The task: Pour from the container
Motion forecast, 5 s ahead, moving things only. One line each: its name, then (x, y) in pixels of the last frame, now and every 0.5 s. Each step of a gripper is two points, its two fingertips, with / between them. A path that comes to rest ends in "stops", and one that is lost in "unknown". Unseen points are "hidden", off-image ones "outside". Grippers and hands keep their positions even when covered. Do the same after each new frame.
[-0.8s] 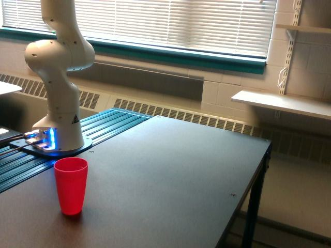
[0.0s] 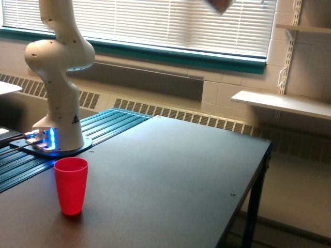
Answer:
clear plastic cup: (223, 1) (184, 14) (151, 37) (129, 54) (109, 63) (85, 72) (66, 81) (49, 95) (37, 108) (48, 116) (59, 124)
pink wrapped candy: (223, 4) (175, 23) (142, 44) (120, 61) (101, 67) (78, 74) (58, 80) (45, 99) (37, 126) (45, 178) (52, 230)
pink wrapped candy: (221, 9) (172, 31) (139, 51) (116, 66) (96, 73) (74, 79) (55, 86) (40, 98) (31, 112) (51, 128) (71, 144)
pink wrapped candy: (217, 4) (169, 26) (135, 47) (112, 63) (92, 70) (69, 76) (51, 82) (36, 94) (28, 108) (46, 121) (64, 134)
pink wrapped candy: (213, 1) (164, 21) (131, 44) (109, 60) (89, 66) (65, 71) (46, 78) (30, 90) (22, 103) (38, 116) (55, 128)
gripper: outside (178, 13)/(180, 14) (147, 39)/(149, 40) (124, 59)/(126, 60) (104, 67)/(106, 67) (80, 75)/(83, 75) (61, 82)/(64, 82) (40, 95)/(43, 95) (29, 106)/(32, 107) (42, 121)/(45, 120) (55, 123)/(58, 123)

